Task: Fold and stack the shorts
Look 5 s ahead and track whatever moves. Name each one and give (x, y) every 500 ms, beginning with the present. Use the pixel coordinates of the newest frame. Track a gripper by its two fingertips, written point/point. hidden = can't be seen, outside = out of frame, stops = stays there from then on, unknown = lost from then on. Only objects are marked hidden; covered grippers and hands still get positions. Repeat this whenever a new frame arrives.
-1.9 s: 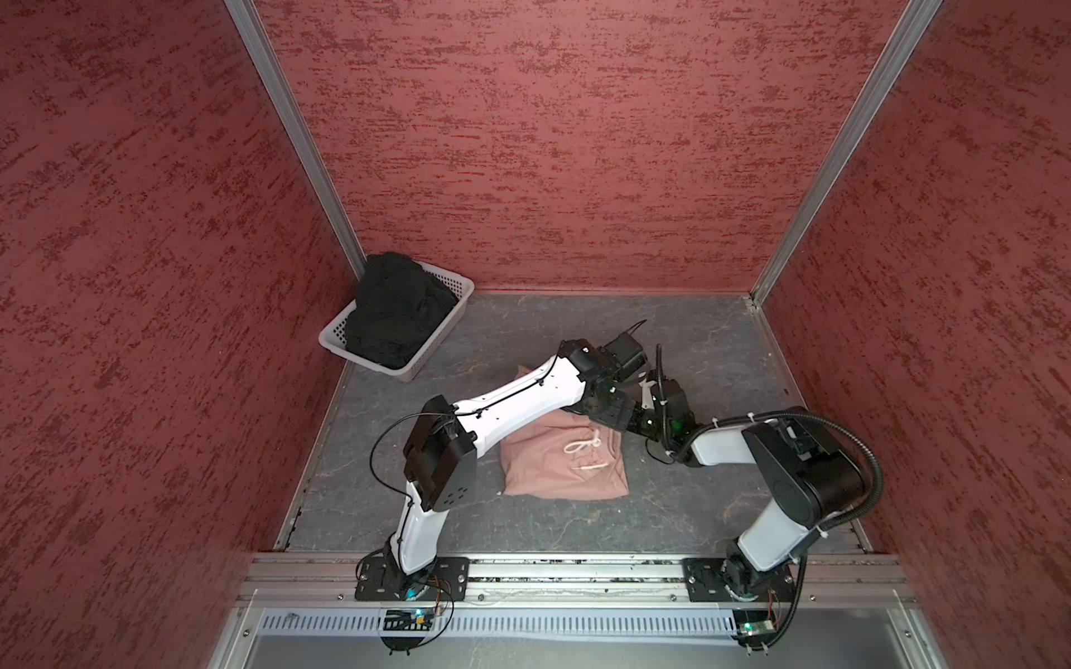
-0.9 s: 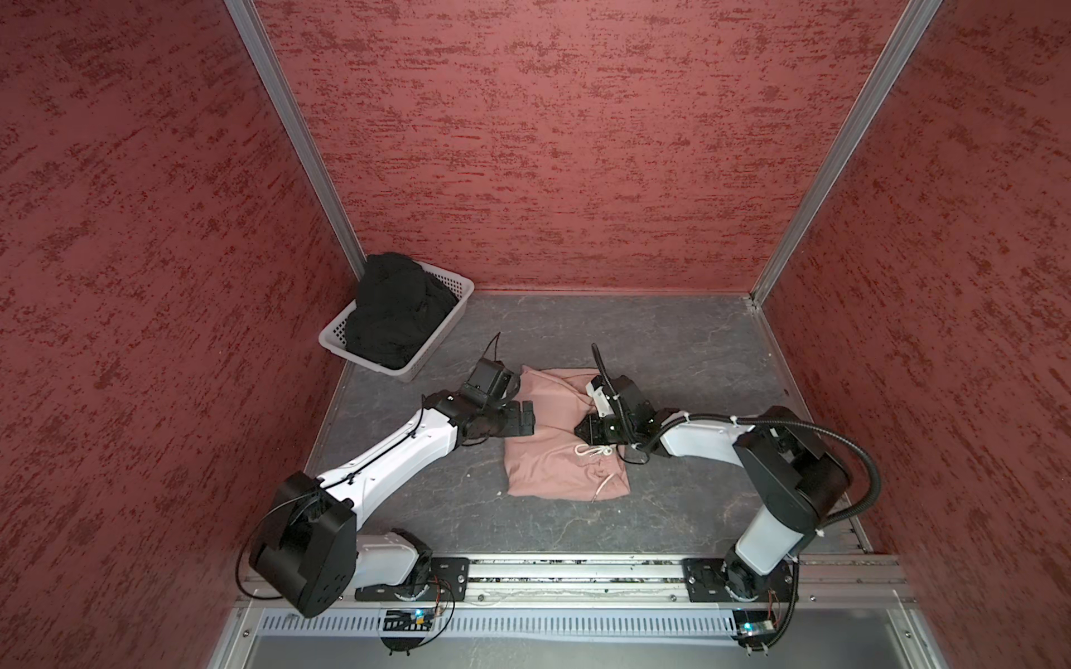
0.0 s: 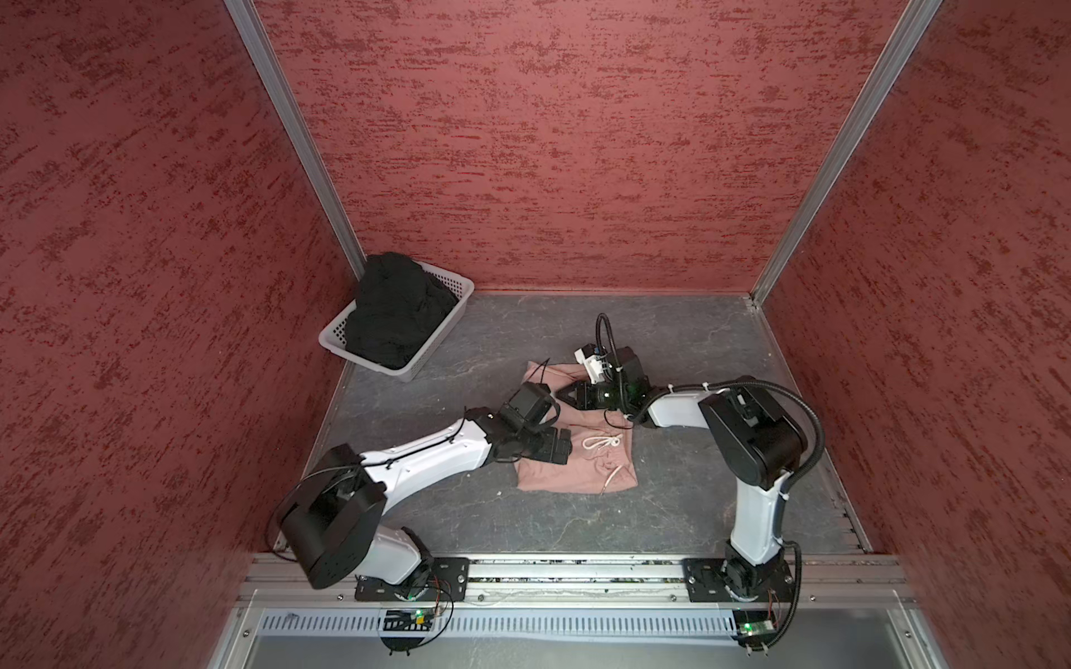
pink shorts: (576, 432) (581, 430) (579, 430) (587, 421) (609, 402) (629, 386) (649, 371) (658, 368) (667, 362) (676, 348) (681, 341)
robot's left gripper: (531, 444)/(570, 450) (531, 446)/(570, 451) (457, 387)/(498, 378) (457, 392)/(497, 384) (454, 396)/(493, 387) (451, 400)/(491, 391) (457, 400)/(496, 391) (463, 399)/(501, 390) (462, 394)/(501, 386) (454, 396)/(494, 388) (450, 396)/(489, 387)
robot's right gripper: (558, 394)/(563, 394) (568, 385)/(576, 386) (554, 405)/(563, 403) (583, 423)/(587, 423) (631, 381)/(634, 381) (626, 326)/(633, 328) (623, 383)/(627, 385) (647, 370)/(655, 374) (658, 386)/(660, 387) (687, 358)/(687, 358) (675, 327)/(678, 329)

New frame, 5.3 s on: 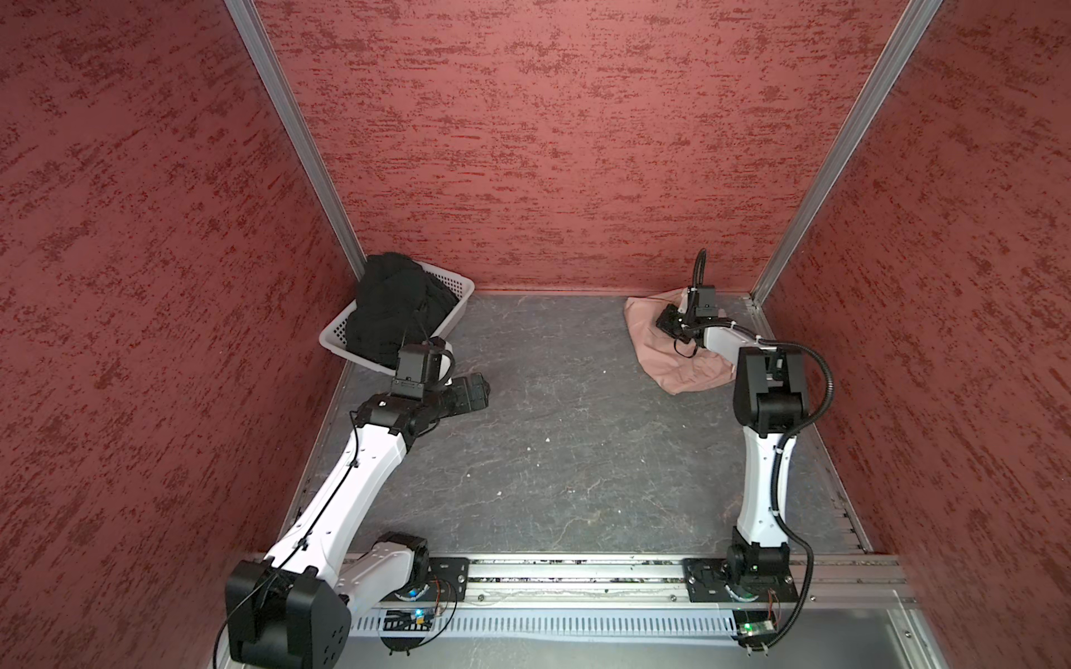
pink shorts: (681, 341) (682, 341) (683, 341) (683, 341) (683, 341) (683, 341) (689, 342) (703, 345) stops
robot's left gripper: (448, 397)/(488, 388) (444, 399)/(485, 390) (442, 393)/(483, 384) (429, 364)/(472, 355) (402, 326)/(445, 315) (386, 330)/(429, 316) (383, 331)/(426, 317) (382, 333)/(424, 319) (385, 325)/(422, 313) (368, 327)/(403, 314) (392, 326)/(393, 325)
robot's right gripper: (660, 319)/(663, 321) (675, 325)/(677, 327) (691, 319)/(694, 321) (695, 305)/(701, 310) (673, 296)/(679, 298) (662, 316)/(662, 316) (683, 318)/(684, 318) (697, 320)/(703, 324) (665, 316)/(679, 320) (641, 368)/(655, 369) (636, 369)/(650, 370)

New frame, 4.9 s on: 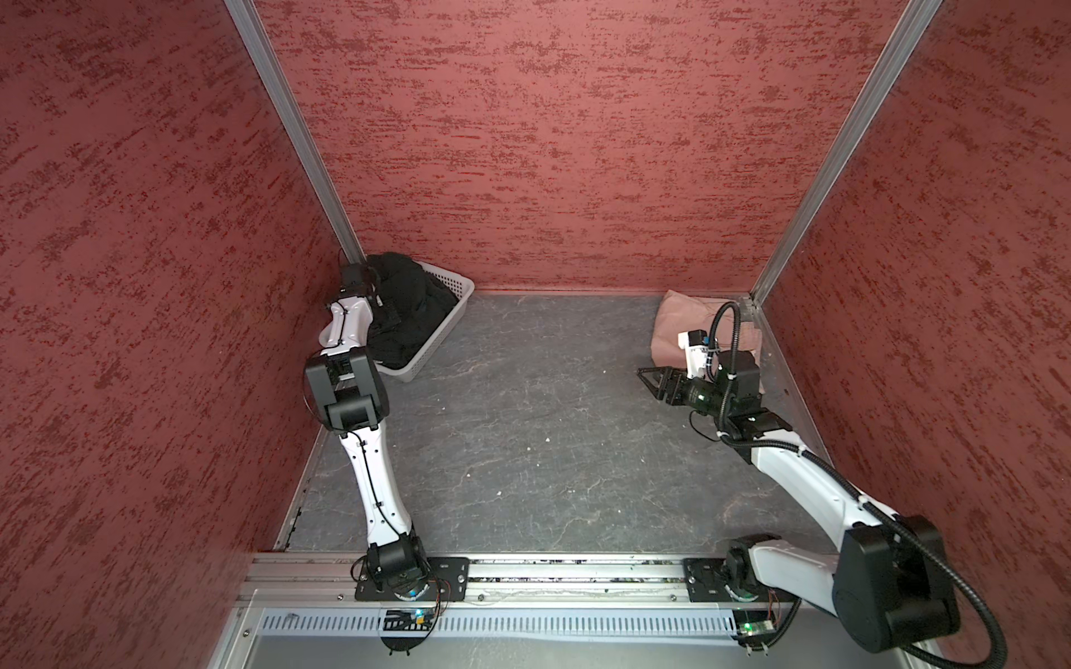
black shorts: (398, 309) (403, 307) (451, 287) (547, 322) (556, 391) (540, 400) (540, 397) (552, 396) (567, 397) stops
robot's left gripper: (388, 326)/(392, 325) (394, 295)/(396, 294) (447, 221)/(449, 221) (553, 240)/(555, 240) (494, 364)/(496, 364) (448, 340)/(489, 333) (403, 382)/(443, 365) (439, 390)/(476, 377) (488, 430)/(526, 434) (474, 456)/(516, 456) (478, 469)/(520, 473)
robot's right gripper: (637, 372)/(651, 373) (629, 368)/(642, 369) (616, 368)/(628, 368) (613, 355)/(626, 353) (640, 372)/(661, 374) (545, 430)/(567, 418) (497, 446)/(521, 431) (573, 436)/(574, 435) (596, 414)/(619, 411) (595, 452)/(621, 449) (602, 439)/(625, 439)

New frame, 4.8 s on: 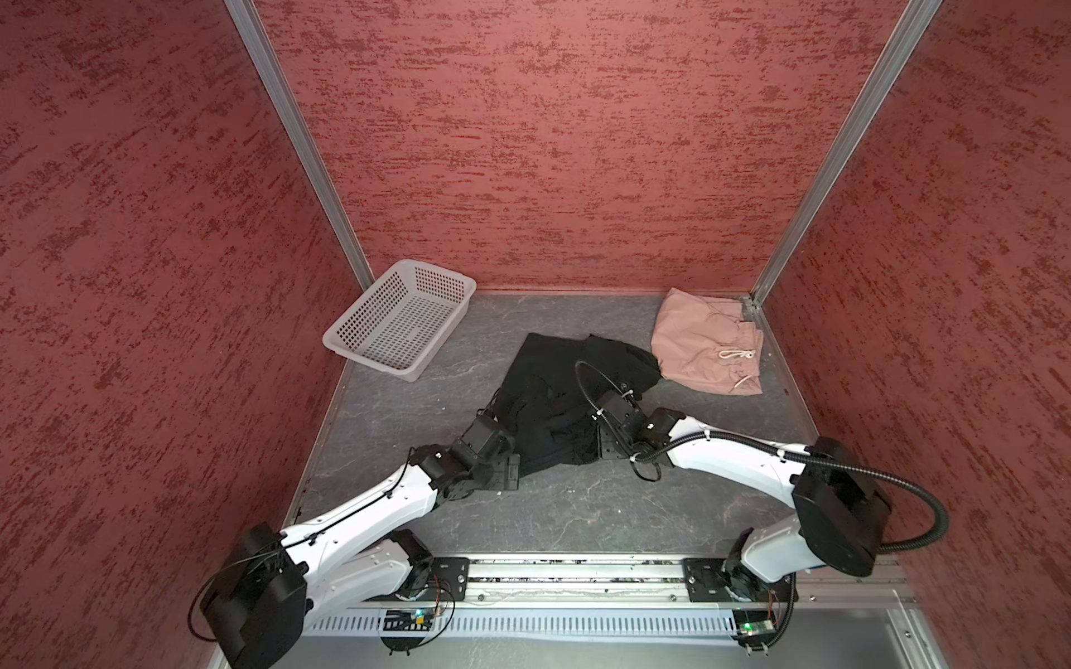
black shorts: (567, 396) (566, 392) (566, 390) (569, 386) (576, 385) (585, 386) (570, 371) (563, 393) (563, 329) (569, 285) (555, 377)
robot's left gripper: (474, 468)/(516, 470) (490, 472)/(531, 482) (500, 459)/(539, 475) (496, 455)/(523, 464) (492, 449)/(521, 456) (506, 425)/(508, 425) (487, 322)/(489, 323) (481, 354)/(484, 354) (487, 273)/(490, 273) (483, 252)/(486, 252) (450, 416)/(482, 415)
robot's right gripper: (602, 441)/(627, 440) (617, 431)/(617, 431) (606, 417)/(607, 417) (617, 411)/(618, 411) (624, 410)/(624, 410) (643, 406)/(644, 406) (664, 312)/(664, 312) (655, 341)/(656, 341) (627, 248)/(628, 248) (650, 270)/(651, 270) (652, 399)/(668, 396)

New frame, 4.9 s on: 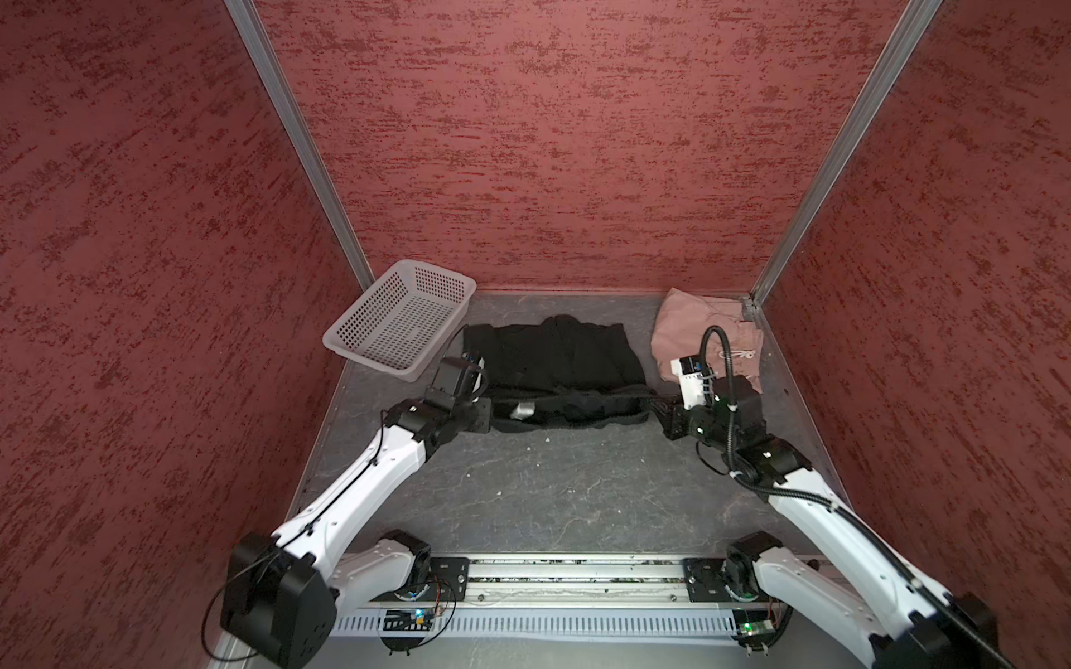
black shorts: (556, 373) (551, 391) (550, 400) (551, 397) (553, 396) (556, 397) (557, 399) (557, 400) (557, 400) (557, 401) (567, 415)
robot's left gripper: (473, 406)/(486, 407) (441, 418)/(485, 408) (457, 449)/(501, 443) (458, 475)/(497, 471) (464, 489)/(496, 487) (487, 478)/(489, 478) (464, 448)/(504, 444) (477, 439)/(519, 434) (475, 468)/(515, 459) (463, 438)/(502, 425) (462, 418)/(501, 407)
robot's right gripper: (648, 399)/(653, 398) (650, 396)/(672, 397) (596, 471)/(621, 460) (618, 459)/(625, 457) (635, 460)/(636, 460) (646, 462)/(646, 462) (637, 435)/(660, 441) (627, 440)/(633, 441) (646, 453)/(657, 458) (619, 440)/(623, 441) (626, 487)/(631, 488)

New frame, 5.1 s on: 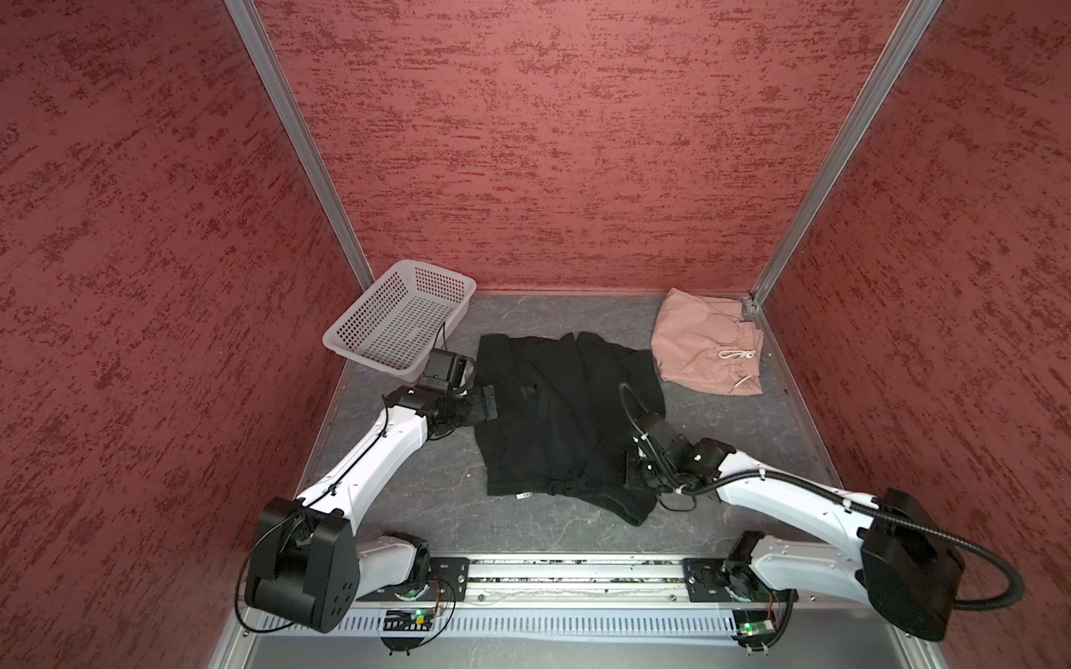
black shorts: (569, 418) (563, 428) (558, 438) (556, 442) (568, 438) (585, 430) (587, 427) stops
robot's left gripper: (458, 417)/(497, 406) (442, 425)/(481, 410) (430, 420)/(468, 403) (453, 425)/(490, 410) (452, 418)/(490, 404) (442, 405)/(482, 391) (441, 423)/(480, 407) (448, 430)/(487, 414) (474, 436)/(512, 425) (475, 443)/(502, 435) (489, 421)/(491, 421)
robot's right gripper: (619, 477)/(624, 478) (591, 451)/(591, 451) (536, 482)/(539, 479) (586, 392)/(588, 391) (637, 392)/(638, 392) (561, 365)/(565, 363) (522, 365)/(522, 365) (543, 341)/(545, 341) (558, 339)/(565, 338) (582, 379)/(591, 377) (590, 382)/(599, 380)

